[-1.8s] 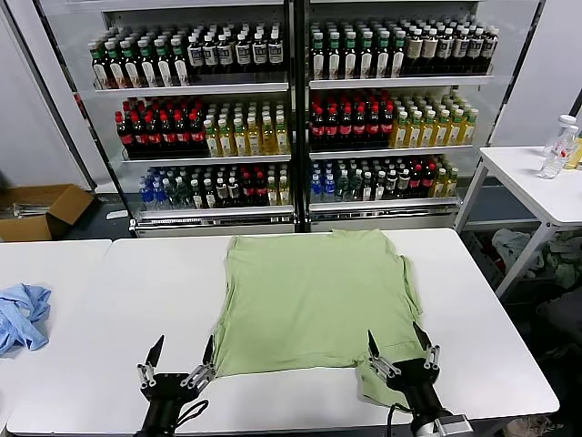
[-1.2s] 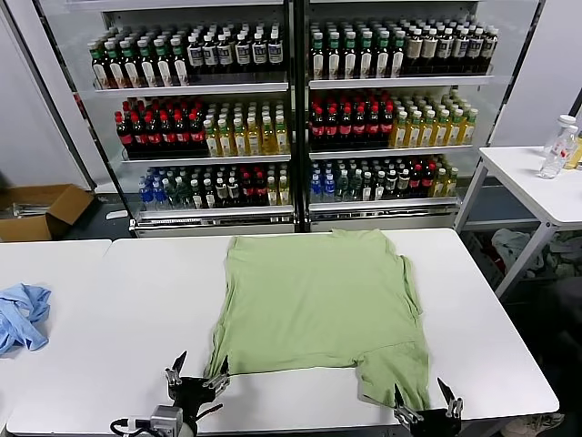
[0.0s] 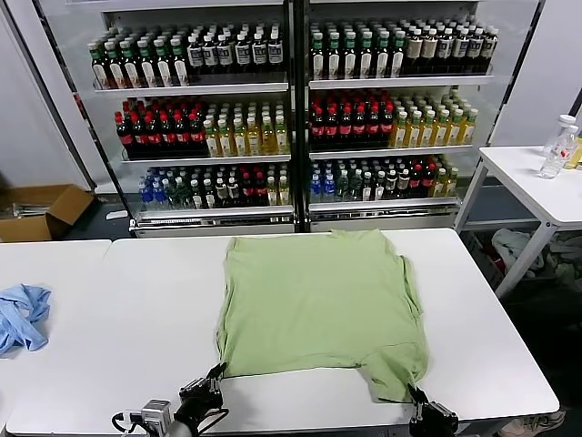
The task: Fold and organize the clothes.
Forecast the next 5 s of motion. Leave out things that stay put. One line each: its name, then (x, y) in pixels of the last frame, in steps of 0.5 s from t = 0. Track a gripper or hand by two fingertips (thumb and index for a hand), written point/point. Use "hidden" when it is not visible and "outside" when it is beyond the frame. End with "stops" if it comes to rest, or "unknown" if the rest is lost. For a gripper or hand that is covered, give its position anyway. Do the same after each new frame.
light green shirt: (322, 308) (319, 300) (319, 282) (319, 282) (319, 281) (319, 282) (319, 289) (316, 318) (313, 329) stops
robot's left gripper: (222, 370)/(224, 370) (223, 338)/(225, 338) (226, 308)/(228, 307) (223, 300)/(235, 298) (211, 313)/(239, 310) (222, 315)/(233, 314) (230, 321)/(232, 320) (222, 354)/(224, 353) (188, 366)/(203, 364) (172, 318)/(206, 313) (197, 287)/(228, 283)
robot's right gripper: (416, 376)/(413, 376) (414, 323)/(411, 324) (408, 289)/(406, 289) (407, 287)/(391, 291) (432, 300)/(400, 307) (418, 314)/(405, 316) (413, 325)/(410, 326) (414, 351)/(411, 352) (426, 336)/(405, 344) (424, 279)/(390, 286) (396, 251)/(367, 256)

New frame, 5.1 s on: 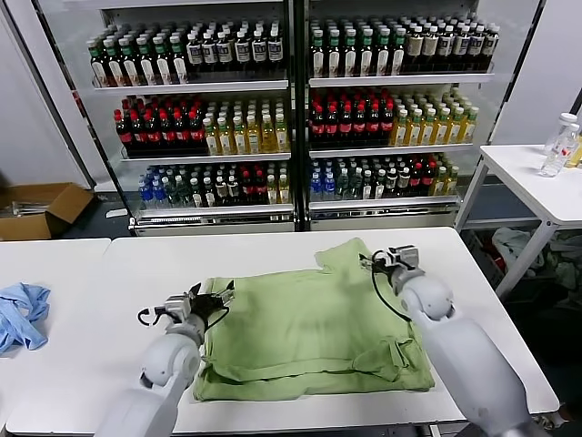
light green shirt: (313, 330) (313, 330) (312, 329) (313, 329) (313, 335) (313, 347) (313, 347) (313, 347) (310, 347) (290, 347) (249, 345)
robot's left gripper: (199, 285)/(231, 282) (204, 283)/(228, 281) (216, 288)/(223, 287) (216, 280)/(218, 280) (215, 288)/(216, 287) (219, 321)/(222, 321) (202, 330)/(223, 329) (194, 349)/(227, 343) (209, 352)/(221, 350) (191, 342)/(193, 341) (96, 307)/(99, 306)
robot's right gripper: (391, 249)/(363, 254) (372, 252)/(349, 255) (360, 257)/(353, 258) (362, 250)/(360, 250) (380, 265)/(378, 265) (397, 306)/(394, 306) (415, 325)/(394, 330) (429, 337)/(393, 344) stops

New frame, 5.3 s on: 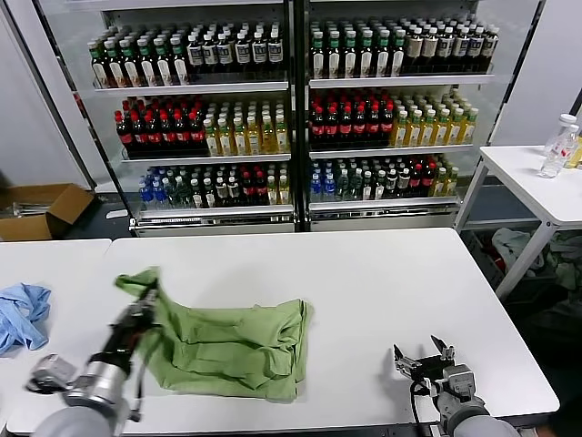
light green shirt: (224, 344) (246, 347) (246, 351) (246, 351) (246, 351) (254, 350) (253, 349) (164, 322) (191, 313) (247, 311) (279, 312)
human hand: outside outside outside outside (553, 307)/(561, 315) (553, 312)/(561, 320) (550, 319)/(559, 328) (549, 328)/(557, 335) (552, 330)/(560, 337) (556, 330)/(563, 337) (557, 332)/(566, 339)
robot's left gripper: (135, 286)/(137, 284) (248, 294)/(251, 293) (282, 316)/(299, 319) (190, 321)/(223, 317) (191, 340)/(219, 329) (205, 336)/(221, 328) (216, 328)/(218, 327) (159, 309)/(160, 308) (137, 272)/(139, 271) (285, 286)/(288, 286) (323, 275)/(344, 276)
robot's right gripper: (434, 338)/(398, 345) (437, 339)/(401, 345) (437, 340)/(401, 345) (435, 339)/(399, 345) (436, 338)/(399, 344) (443, 339)/(406, 344) (448, 338)/(410, 344) (443, 335)/(405, 340) (427, 330)/(390, 335) (419, 322)/(382, 327) (407, 309)/(371, 314)

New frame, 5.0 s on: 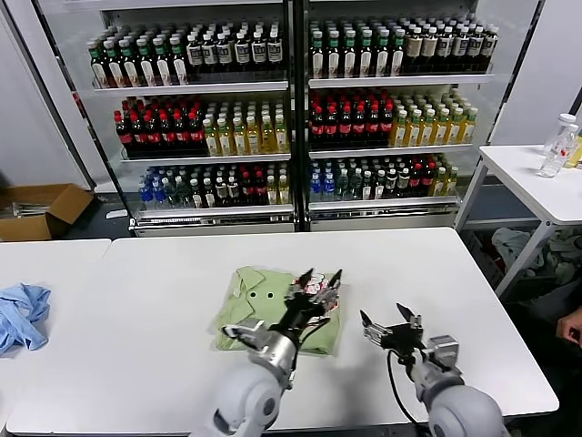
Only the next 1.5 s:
light green shirt: (279, 312) (288, 307) (297, 303) (304, 299)
robot's left gripper: (323, 275)/(344, 276) (250, 278)/(282, 275) (228, 285)/(262, 281) (226, 289)/(261, 287)
robot's right gripper: (407, 309)/(371, 314) (358, 294)/(330, 296) (333, 280)/(323, 280) (349, 263)/(342, 265)

